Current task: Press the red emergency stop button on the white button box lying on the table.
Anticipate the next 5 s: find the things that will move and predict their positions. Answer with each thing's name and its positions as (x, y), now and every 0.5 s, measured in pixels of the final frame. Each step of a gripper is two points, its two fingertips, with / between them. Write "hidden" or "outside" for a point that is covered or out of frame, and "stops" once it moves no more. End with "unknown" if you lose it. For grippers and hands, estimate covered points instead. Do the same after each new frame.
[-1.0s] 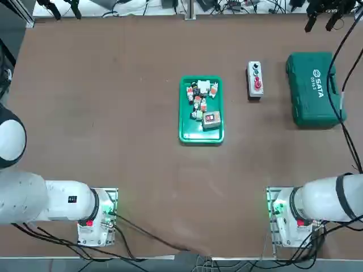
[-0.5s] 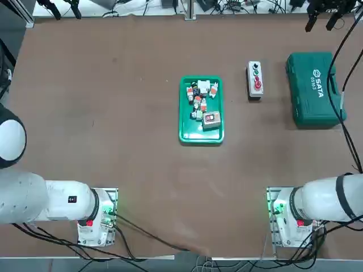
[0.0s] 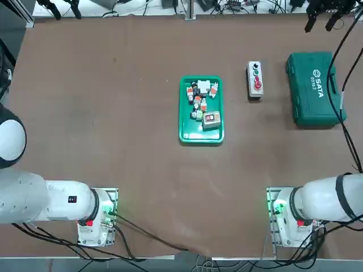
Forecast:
right gripper: (307, 31)/(328, 30) (308, 36)/(323, 35) (308, 41)/(319, 41) (309, 46)/(314, 46) (291, 59)/(294, 60) (274, 69)/(277, 69) (262, 76)/(265, 76) (255, 82)/(258, 82) (256, 84)/(259, 84) stops

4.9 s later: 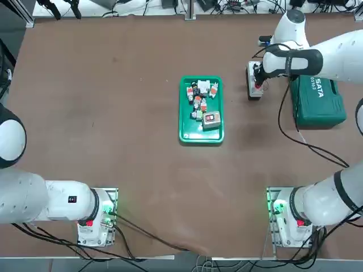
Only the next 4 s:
right gripper: (256, 86)/(259, 86) (256, 86)/(259, 86) (256, 87)/(259, 87) (256, 87)/(259, 87) (261, 78)/(264, 78) (275, 57)/(282, 58) (294, 40)/(310, 41) (308, 28)/(327, 29) (314, 23)/(336, 23)

